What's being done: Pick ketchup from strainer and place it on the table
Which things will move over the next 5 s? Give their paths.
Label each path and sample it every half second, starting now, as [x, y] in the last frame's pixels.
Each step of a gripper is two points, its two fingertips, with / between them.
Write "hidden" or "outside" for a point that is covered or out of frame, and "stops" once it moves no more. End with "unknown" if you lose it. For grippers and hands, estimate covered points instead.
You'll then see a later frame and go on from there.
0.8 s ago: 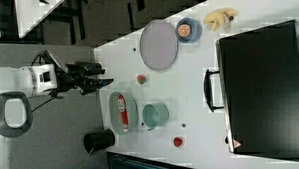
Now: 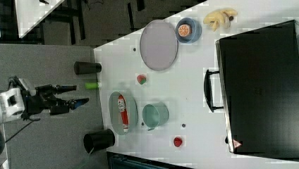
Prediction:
red ketchup bottle: [123, 112] [123, 112] [123, 112] [123, 112] [122, 111] [112, 111] [102, 110] [95, 107] [108, 91] [124, 82] [147, 88]
black robot gripper: [89, 99]/[77, 88] [91, 113]/[86, 112] [104, 112]/[100, 112] [116, 112]/[113, 111] [126, 111]/[123, 111] [116, 111]/[113, 110] [107, 111]/[103, 110] [100, 109]/[96, 108] [114, 93]/[109, 91] [130, 85]/[125, 83] [153, 91]/[148, 89]

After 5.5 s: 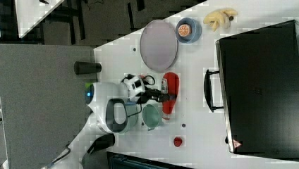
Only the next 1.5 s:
red ketchup bottle: [170, 94] [178, 97] stops
black robot gripper: [176, 97]/[171, 96] [179, 100]/[174, 97] [161, 90]/[151, 83] [151, 84]/[137, 75]

